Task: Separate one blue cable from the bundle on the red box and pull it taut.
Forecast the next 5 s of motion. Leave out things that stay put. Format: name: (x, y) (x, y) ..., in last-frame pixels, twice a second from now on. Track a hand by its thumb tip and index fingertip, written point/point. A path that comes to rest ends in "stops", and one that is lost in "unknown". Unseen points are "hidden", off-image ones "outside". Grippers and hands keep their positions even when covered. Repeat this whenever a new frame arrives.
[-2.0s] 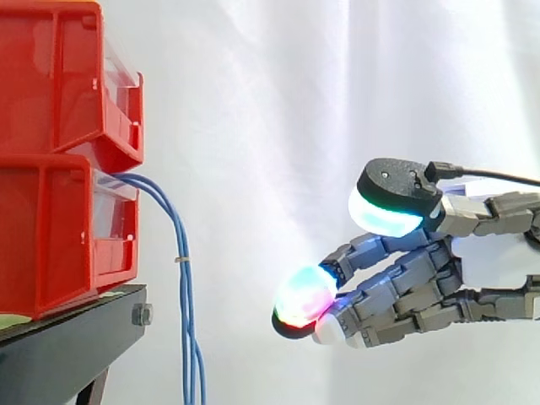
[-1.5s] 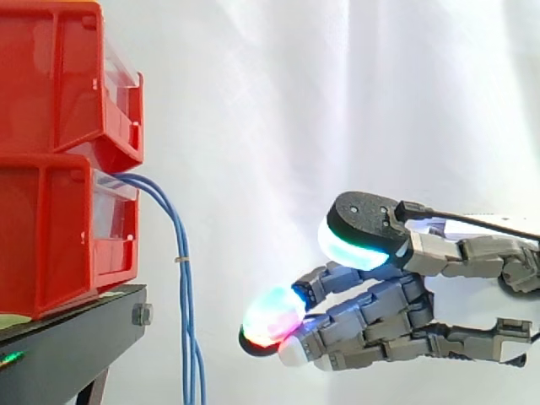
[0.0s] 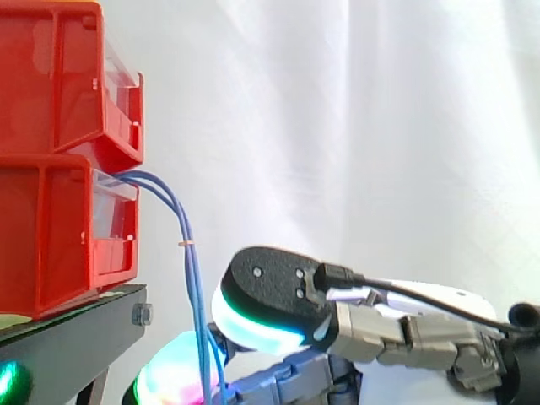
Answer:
blue cable: (193, 262) (219, 255) (256, 239) (274, 244) (272, 248) (280, 218) (290, 212) (302, 202) (308, 196) (300, 200) (295, 196)
blue cable: (191, 262) (216, 256) (248, 241) (266, 247) (266, 249) (275, 220) (286, 212) (298, 198) (300, 192) (293, 196) (292, 195)
blue cable with a small tie: (188, 262) (213, 256) (246, 243) (263, 248) (265, 250) (272, 221) (282, 212) (289, 198) (294, 192) (289, 197) (289, 196)
five-fingered robot hand: (235, 327)/(171, 371) (247, 283)/(188, 322) (261, 206)/(205, 263) (267, 198)/(226, 259) (260, 210)/(231, 265) (240, 153)/(213, 204) (232, 136)/(210, 179) (227, 138)/(212, 164) (228, 111)/(212, 155) (228, 127)/(212, 159) (235, 127)/(213, 158)

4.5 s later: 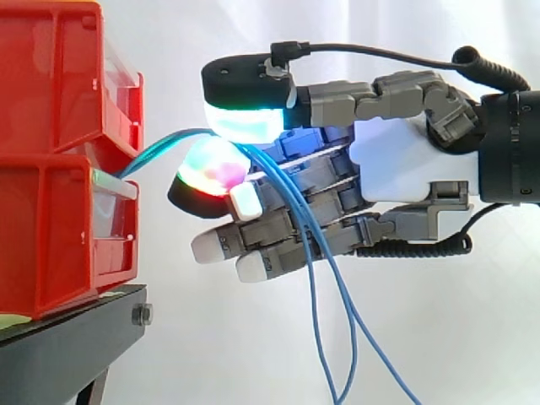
blue cable: (300, 200) (295, 196) (309, 191) (315, 186) (317, 184) (320, 185) (320, 186) (308, 188) (296, 189) (288, 190) (295, 186)
blue cable: (293, 196) (292, 195) (304, 189) (309, 187) (309, 186) (309, 187) (306, 187) (297, 187) (288, 187) (280, 187) (280, 187)
blue cable with a small tie: (289, 197) (289, 196) (296, 194) (294, 196) (292, 197) (271, 212) (254, 223) (252, 221) stops
five-fingered robot hand: (228, 127)/(212, 159) (235, 127)/(213, 158) (232, 121)/(219, 157) (234, 125)/(222, 157) (236, 101)/(228, 153) (238, 118)/(229, 153) (240, 131)/(231, 153) (240, 128)/(231, 153) (239, 125)/(232, 153) (239, 122)/(233, 153) (237, 117)/(234, 153)

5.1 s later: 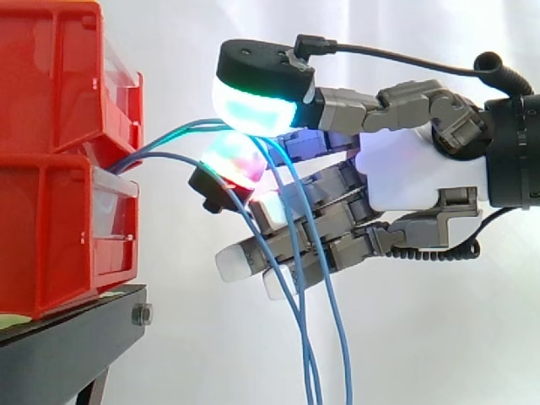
blue cable: (297, 186) (321, 182) (300, 188) (293, 191) (296, 191) (298, 191) (288, 192) (279, 194) (290, 194) (308, 195) (325, 195)
blue cable: (280, 187) (279, 187) (287, 190) (291, 192) (293, 192) (295, 192) (284, 191) (276, 189) (286, 191) (304, 195) (321, 197)
blue cable with a small tie: (248, 221) (235, 228) (218, 243) (212, 249) (212, 250) (212, 250) (215, 250) (216, 249) (208, 252) (203, 254) (201, 255)
five-fingered robot hand: (237, 116)/(234, 154) (235, 118)/(230, 158) (235, 122)/(230, 161) (235, 124)/(230, 162) (235, 124)/(231, 162) (235, 124)/(233, 163) (237, 127)/(233, 162) (239, 129)/(232, 161) (236, 126)/(228, 162) (235, 129)/(229, 165) (235, 136)/(232, 170)

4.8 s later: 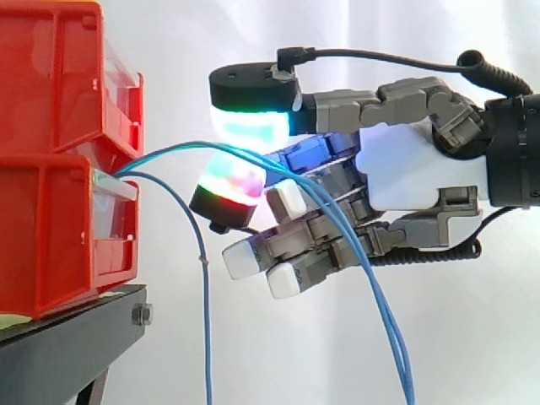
blue cable: (327, 197) (323, 192) (331, 189) (333, 190) (329, 184) (336, 175) (321, 172) (333, 199) (381, 182) (400, 141) (402, 131)
blue cable: (321, 199) (320, 195) (327, 192) (329, 192) (329, 190) (351, 187) (179, 258) (198, 260) (178, 257) (189, 259) (185, 259)
blue cable with a small tie: (203, 255) (198, 256) (210, 256) (205, 257) (197, 257) (200, 258) (175, 259) (197, 261) (175, 259) (187, 260) (184, 260)
five-fingered robot hand: (235, 135)/(234, 169) (235, 138)/(230, 171) (257, 139)/(252, 172) (273, 148)/(267, 179) (281, 140)/(267, 169) (280, 129)/(267, 157) (281, 125)/(265, 153) (293, 153)/(276, 181) (402, 177)/(378, 208) (421, 135)/(392, 165) (424, 125)/(394, 154)

